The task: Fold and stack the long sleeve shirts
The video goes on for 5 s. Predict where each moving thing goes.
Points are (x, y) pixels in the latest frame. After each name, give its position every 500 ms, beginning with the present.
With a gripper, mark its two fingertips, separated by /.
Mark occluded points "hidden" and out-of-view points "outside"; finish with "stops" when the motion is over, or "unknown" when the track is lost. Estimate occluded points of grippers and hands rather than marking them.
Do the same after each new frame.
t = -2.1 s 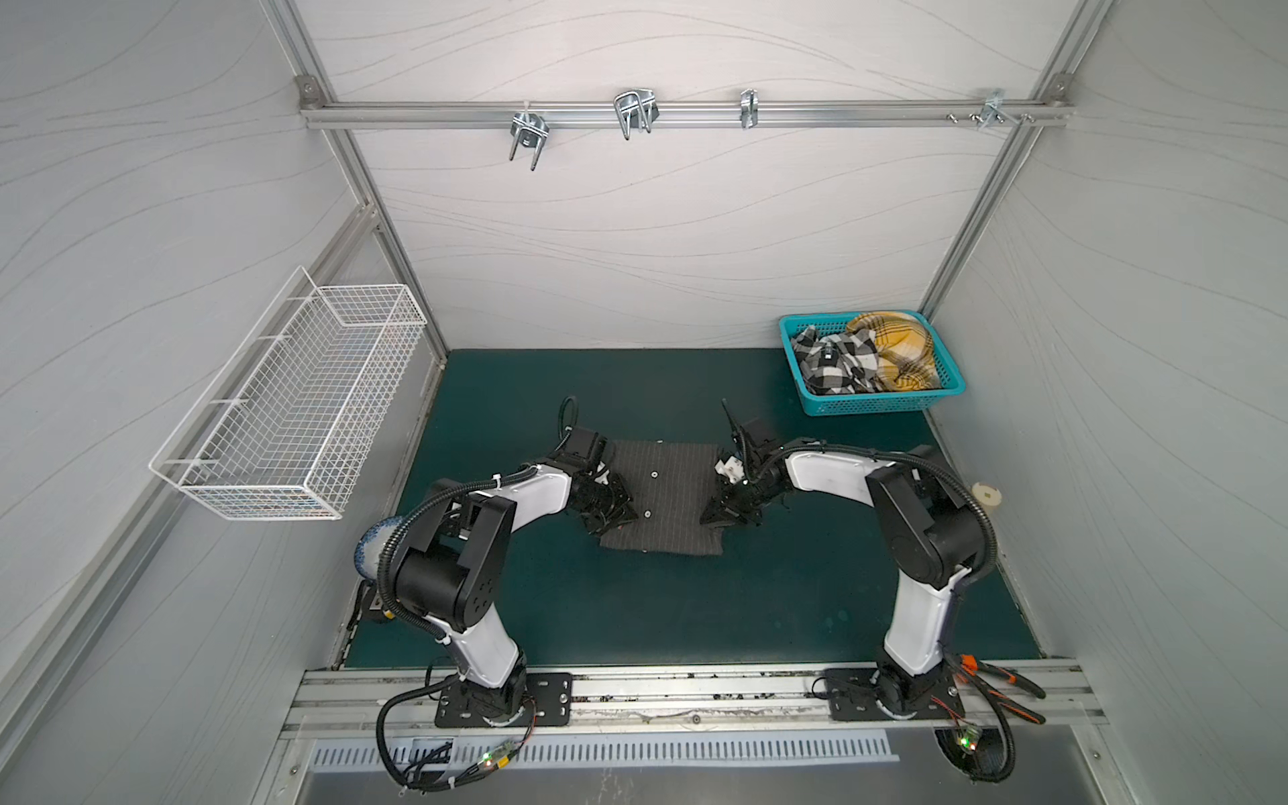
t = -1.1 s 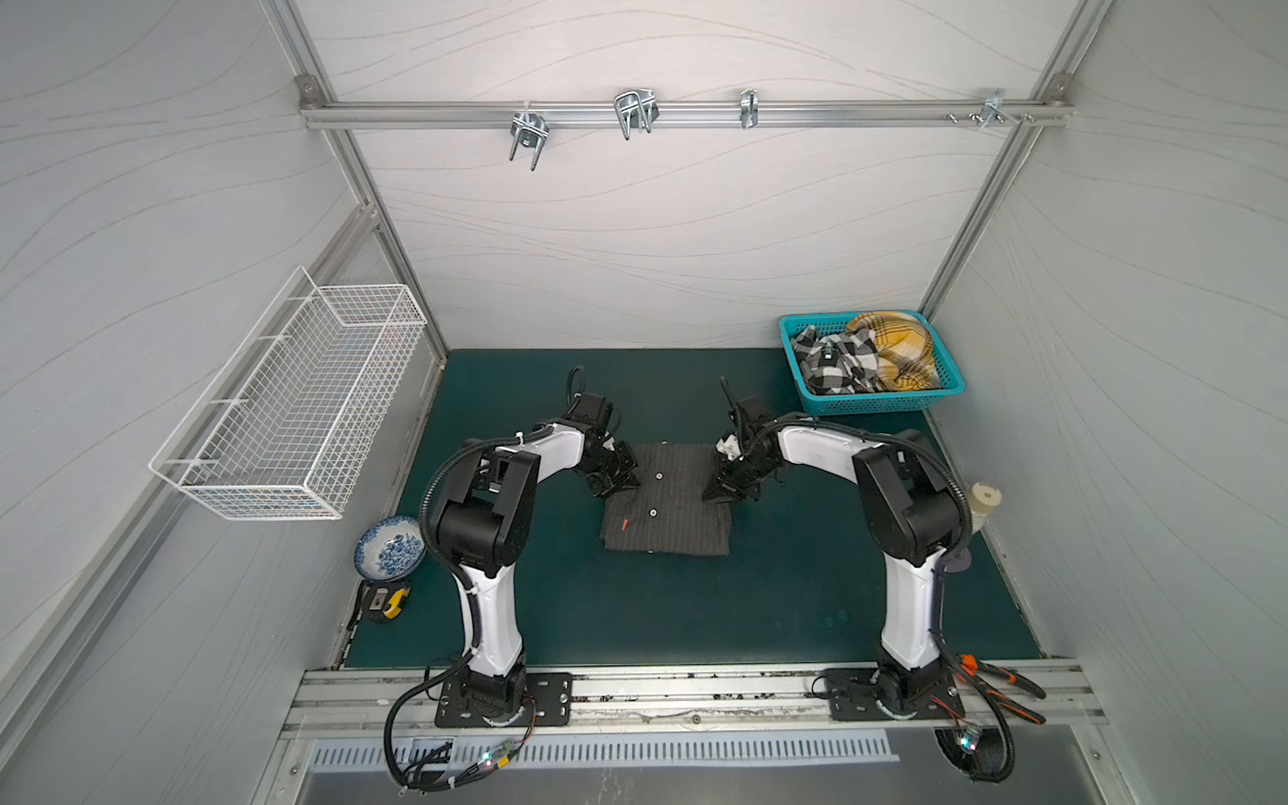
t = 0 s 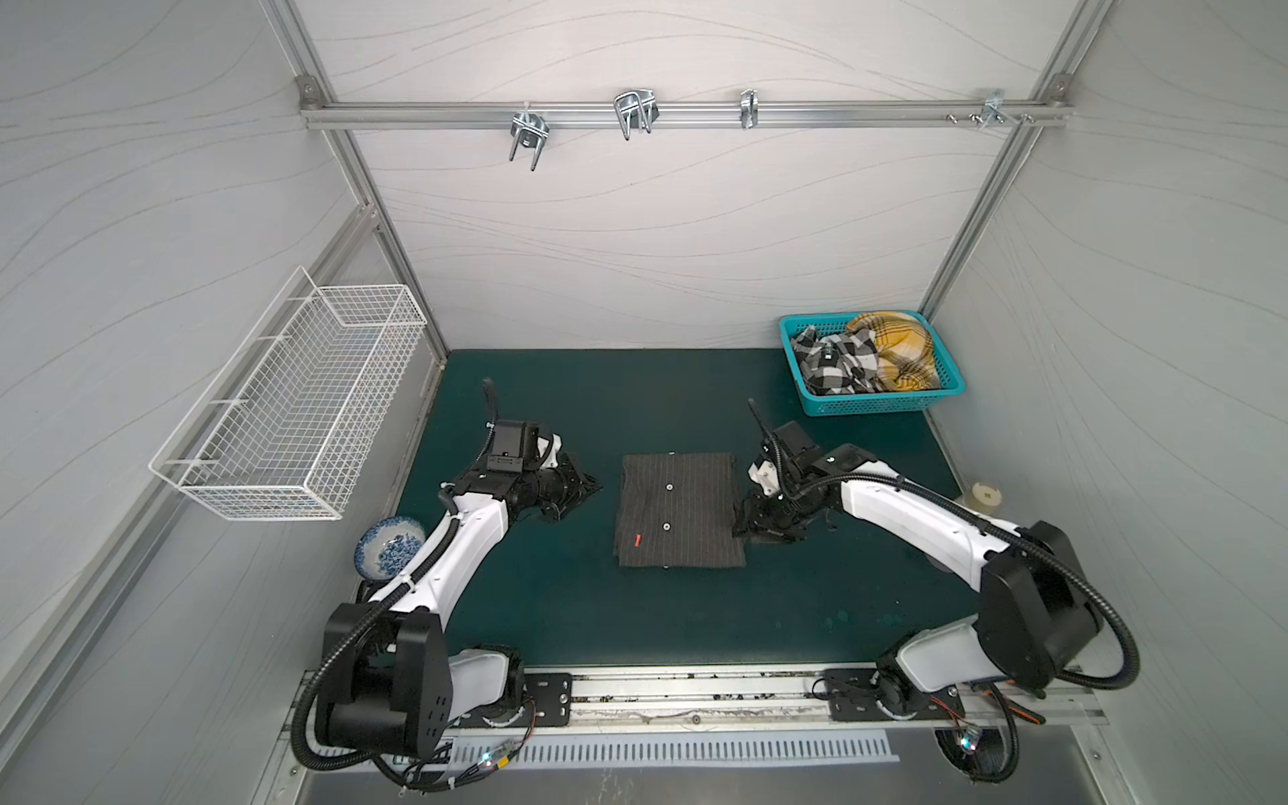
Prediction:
dark gray pinstriped shirt: (680, 509) (680, 509) (680, 509) (680, 509) (680, 509) (680, 509) (680, 509) (681, 508) (686, 506) (682, 504) (631, 478)
left gripper: (600, 485)/(596, 489) (619, 479)/(615, 484) (628, 477)/(624, 481) (614, 439)/(610, 443) (624, 503)/(603, 524) (631, 504)/(607, 530) (638, 495)/(614, 523) (651, 494)/(624, 523) (663, 498)/(641, 520) (658, 500)/(647, 510) (615, 469)/(609, 474)
right gripper: (732, 531)/(737, 535) (727, 538)/(731, 542) (721, 541)/(724, 545) (708, 501)/(712, 505) (719, 508)/(737, 518) (720, 509)/(740, 519) (718, 509)/(739, 519) (717, 509)/(736, 519) (717, 509)/(735, 519) (741, 498)/(759, 508) (759, 498)/(775, 508)

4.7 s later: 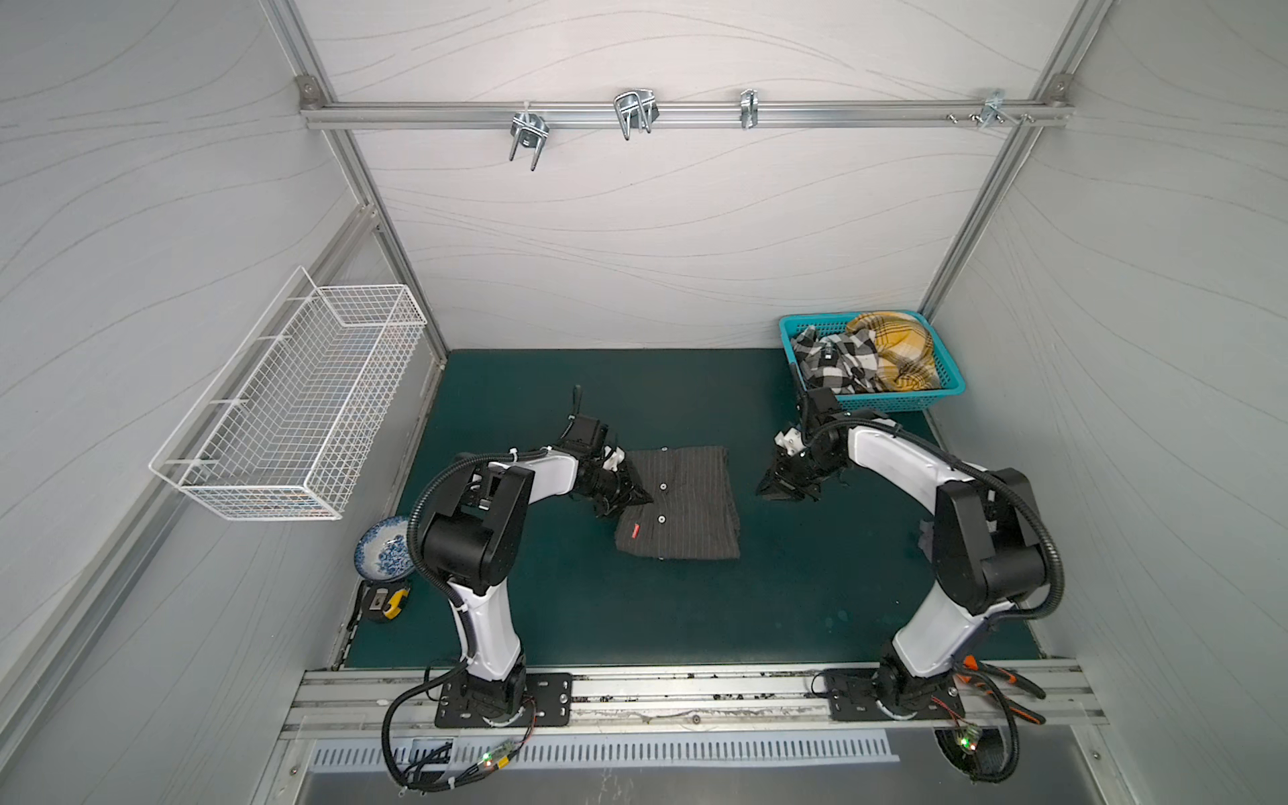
dark gray pinstriped shirt: (678, 503) (599, 461) (596, 424) (584, 458) (594, 473) (633, 481) (653, 489) (656, 490) (671, 496) (701, 506) (708, 507)
left gripper: (652, 499)/(646, 505) (590, 449)/(584, 453) (623, 421)/(617, 425) (735, 428)/(708, 459) (599, 442)/(569, 462) (636, 470)/(607, 487) (599, 457)/(583, 468) (604, 457)/(592, 465) (623, 462)/(615, 467) (648, 461)/(641, 465) (655, 490)/(649, 494)
right gripper: (757, 491)/(775, 501) (760, 503)/(775, 513) (759, 510)/(775, 520) (781, 514)/(796, 531) (751, 511)/(768, 524) (706, 487)/(728, 497) (691, 459)/(709, 466) (695, 468)/(710, 473) (710, 480)/(721, 484) (740, 496)/(749, 500) (749, 502)/(759, 506)

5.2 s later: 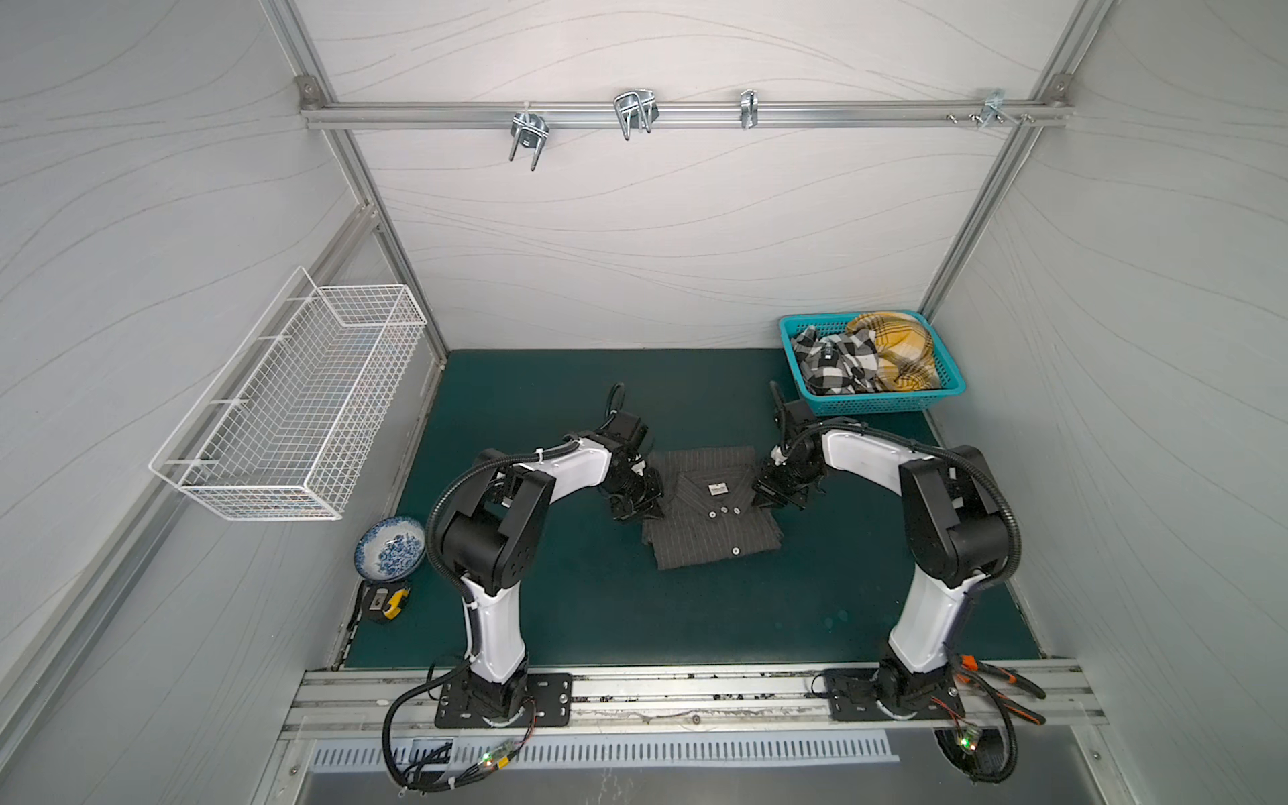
left gripper: (662, 513)/(656, 517) (665, 503)/(659, 507) (671, 488)/(665, 492) (671, 476)/(663, 482) (647, 482)/(627, 500) (656, 489)/(636, 510) (662, 499)/(649, 514) (667, 497)/(660, 505) (666, 497)/(659, 503) (656, 503)/(650, 507) (645, 502)/(639, 506)
right gripper: (753, 503)/(763, 507) (768, 491)/(783, 502) (763, 504)/(776, 512) (756, 514)/(767, 520) (760, 488)/(777, 501) (770, 497)/(787, 515) stops

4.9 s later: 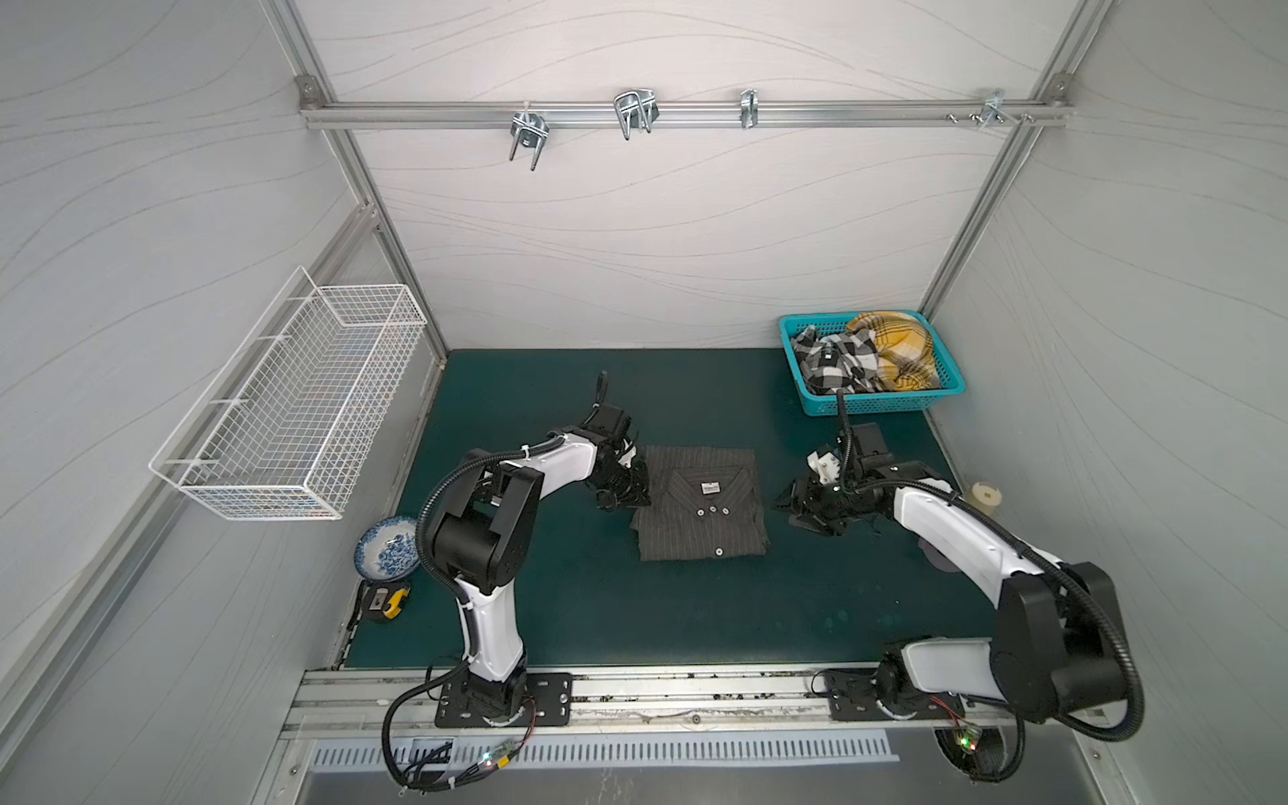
dark gray pinstriped shirt: (700, 503) (684, 499) (664, 491) (618, 473) (572, 455) (529, 432) (492, 415) stops
left gripper: (648, 503)/(642, 507) (632, 497)/(626, 501) (614, 489)/(608, 493) (573, 470)/(567, 474) (533, 451)/(527, 455) (501, 423)/(495, 427) (469, 406)/(463, 410) (485, 406)/(474, 412) (525, 415)/(507, 427) (525, 419)/(507, 431) (557, 392)/(539, 405)
right gripper: (771, 505)/(787, 523) (771, 505)/(787, 523) (771, 507)/(787, 523) (770, 512)/(785, 529) (769, 517)/(783, 535) (760, 528)/(776, 544) (760, 529)/(777, 545) (758, 520)/(777, 536) (763, 517)/(781, 531) (767, 521)/(785, 535) (809, 461)/(823, 475)

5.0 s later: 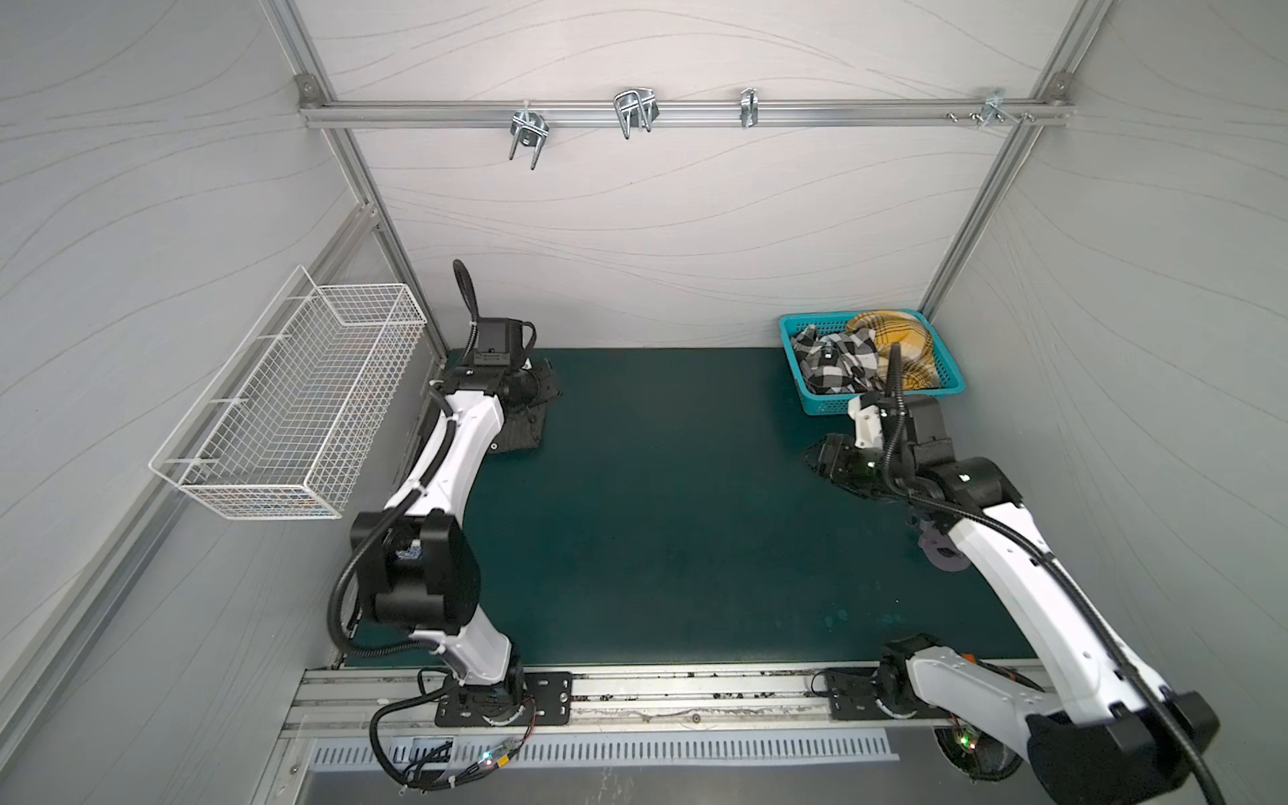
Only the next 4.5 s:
left gripper: (557, 392)/(539, 405) (552, 473)/(526, 482) (554, 486)/(528, 495) (558, 482)/(534, 492) stops
right gripper: (809, 461)/(823, 475) (832, 489)/(855, 502) (830, 490)/(853, 503) (822, 483)/(843, 497) stops

